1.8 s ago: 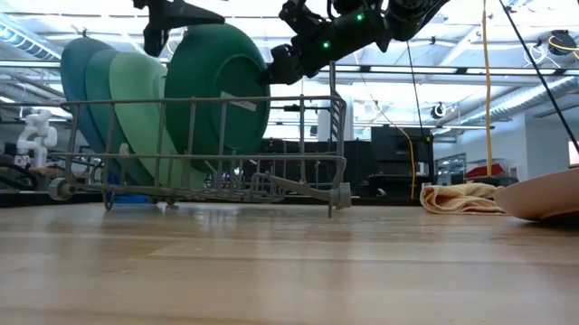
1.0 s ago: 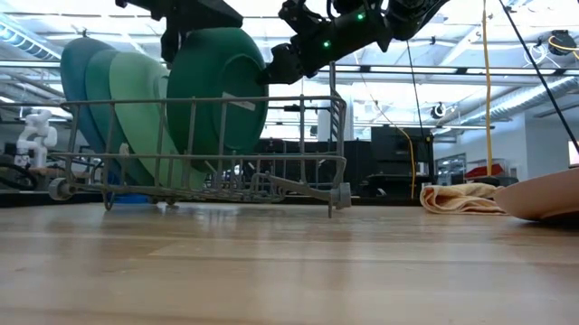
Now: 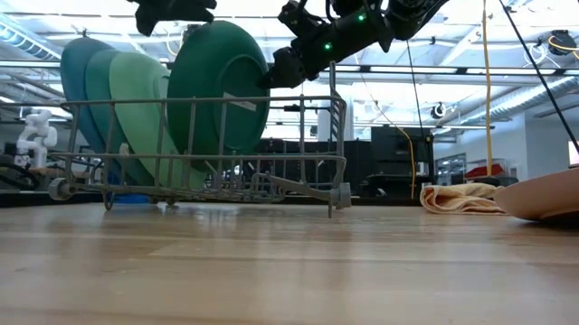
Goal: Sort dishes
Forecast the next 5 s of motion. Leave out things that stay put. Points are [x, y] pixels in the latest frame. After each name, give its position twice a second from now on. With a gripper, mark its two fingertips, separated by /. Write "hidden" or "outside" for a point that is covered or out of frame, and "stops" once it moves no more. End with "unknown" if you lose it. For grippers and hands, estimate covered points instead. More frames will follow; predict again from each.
dark green plate: [218, 96] [219, 96] [219, 84] [220, 72] [215, 75] [206, 87] [200, 97] [213, 102] [185, 114] [167, 122] [168, 122]
wire dish rack: [204, 149] [204, 149] [198, 149] [192, 150] [190, 150] [189, 150] [185, 150] [189, 151] stops
teal plate: [133, 119] [133, 119] [129, 119] [125, 119] [123, 119] [122, 120] [121, 122] [126, 123] stops
light green plate: [157, 121] [157, 121] [153, 121] [149, 121] [147, 121] [146, 121] [144, 123] [147, 123] stops
robot's left gripper: [212, 14]/[215, 3] [205, 6]/outside [211, 40]/[215, 35] [225, 13]/[225, 13] [220, 23]/[220, 23] [200, 21]/[200, 21] [192, 42]/[192, 42] [190, 47]/[192, 39] [195, 16]/[196, 5] outside outside
robot's right gripper: [259, 84]/[270, 79] [260, 85]/[270, 80] [259, 85]/[270, 80] [255, 80]/[266, 75] [252, 75]/[262, 71] [252, 77]/[263, 73] [252, 77]/[263, 73] [248, 80]/[256, 74] [225, 91]/[235, 83] [217, 95]/[226, 88] [297, 9]/[294, 14]

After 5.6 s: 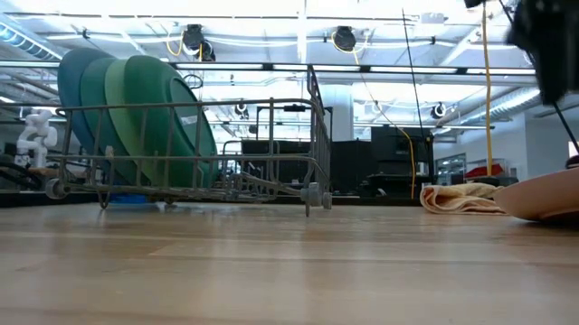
pink plate: [563, 194] [563, 194] [561, 195] [534, 120] [364, 2] [312, 1] [297, 3] [265, 11] [229, 59] [231, 103] [226, 121]
robot's left gripper: outside outside outside outside outside outside outside outside outside [241, 70]/[242, 70] [234, 82]/[235, 81]
robot's right gripper: [566, 96]/[542, 107] outside outside outside outside outside outside outside outside outside outside

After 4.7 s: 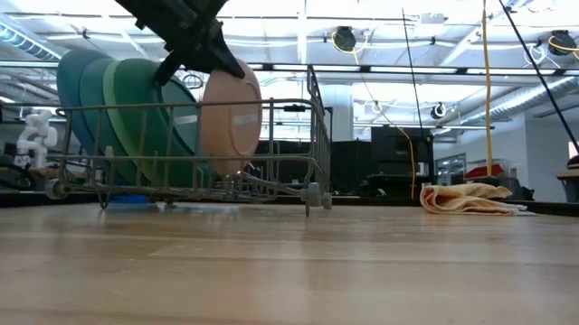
pink plate: [231, 117] [223, 123] [221, 130] [221, 128] [222, 134] stops
robot's left gripper: [241, 75]/[242, 74] [234, 82]/[235, 81] [231, 85]/[240, 76] [227, 72]/[236, 62] [224, 64]/[232, 54] [226, 32]/[234, 22] outside outside outside outside outside

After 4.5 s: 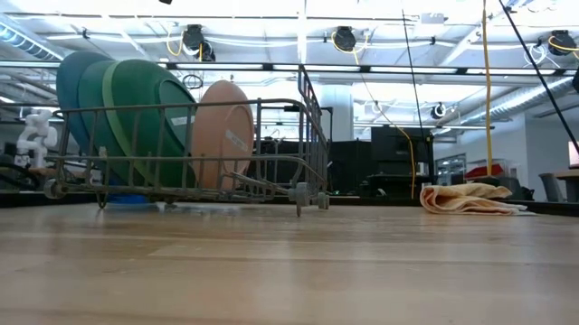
pink plate: [223, 136] [223, 136] [223, 136] [223, 136] [223, 136] [223, 136] [223, 136] [223, 136] [202, 144] stops
black plate: hidden hidden [442, 7] [398, 5] [354, 3] [311, 3] [271, 13] [231, 23] [214, 56] [229, 83] [238, 99]
robot's left gripper: outside outside outside outside outside outside outside outside [220, 4]/[220, 4] [240, 21]/[240, 21] [251, 44]/[251, 44]

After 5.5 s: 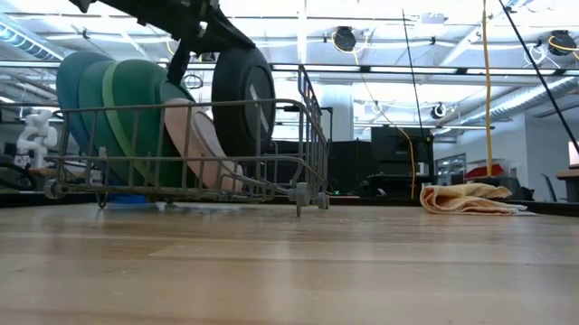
black plate: [243, 105] [241, 110] [239, 116] [237, 121] [235, 123] [220, 137] [216, 141] stops
robot's left gripper: [252, 45]/[252, 45] [243, 64]/[243, 63] [236, 78]/[242, 69] [236, 65]/[248, 45] [227, 60]/[240, 43] [227, 41]/[239, 24] outside outside outside outside outside
robot's right gripper: outside outside outside outside outside outside outside outside outside [488, 11]/[488, 11] [474, 35]/[474, 35]

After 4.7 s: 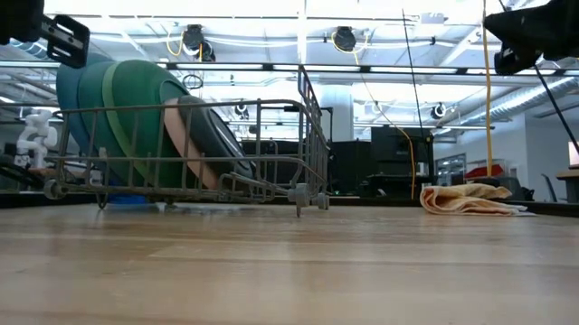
dark green plate: [160, 124] [160, 124] [160, 124] [173, 123] [187, 121] [206, 120] [275, 113] [268, 111] [251, 114] stops
pink plate: [202, 144] [202, 144] [202, 144] [216, 143] [232, 142] [252, 141] [326, 138] [322, 136] [304, 138] stops
black plate: [216, 141] [216, 141] [216, 141] [230, 140] [246, 140] [267, 139] [342, 135] [335, 132] [317, 136] stops
wire dish rack: [189, 151] [189, 151] [189, 151] [207, 150] [227, 149] [253, 148] [348, 147] [341, 143] [317, 147] stops
blue plate: [105, 118] [105, 118] [105, 118] [116, 117] [128, 115] [145, 113] [207, 106] [200, 106] [184, 107] stops
teal plate: [126, 124] [126, 124] [126, 124] [137, 122] [149, 121] [166, 119] [228, 112] [220, 112] [204, 113] stops
light green plate: [148, 125] [148, 125] [148, 125] [160, 123] [173, 122] [190, 120] [256, 114] [249, 113] [233, 115] stops
robot's left gripper: outside outside outside outside outside outside [78, 3]/[78, 3] [100, 30]/[100, 30] [122, 42]/[122, 42] [145, 74]/[145, 74] [148, 77]/[148, 77]
robot's right gripper: [487, 20]/[487, 20] [441, 38]/[441, 38] [335, 89]/[340, 95] [306, 112]/[309, 117] [308, 118]/[308, 118] [382, 117]/[382, 117] [473, 112]/[471, 113] [450, 71]/[438, 82] [435, 57]/[428, 67] [441, 59]/[433, 69] [424, 42]/[422, 44]

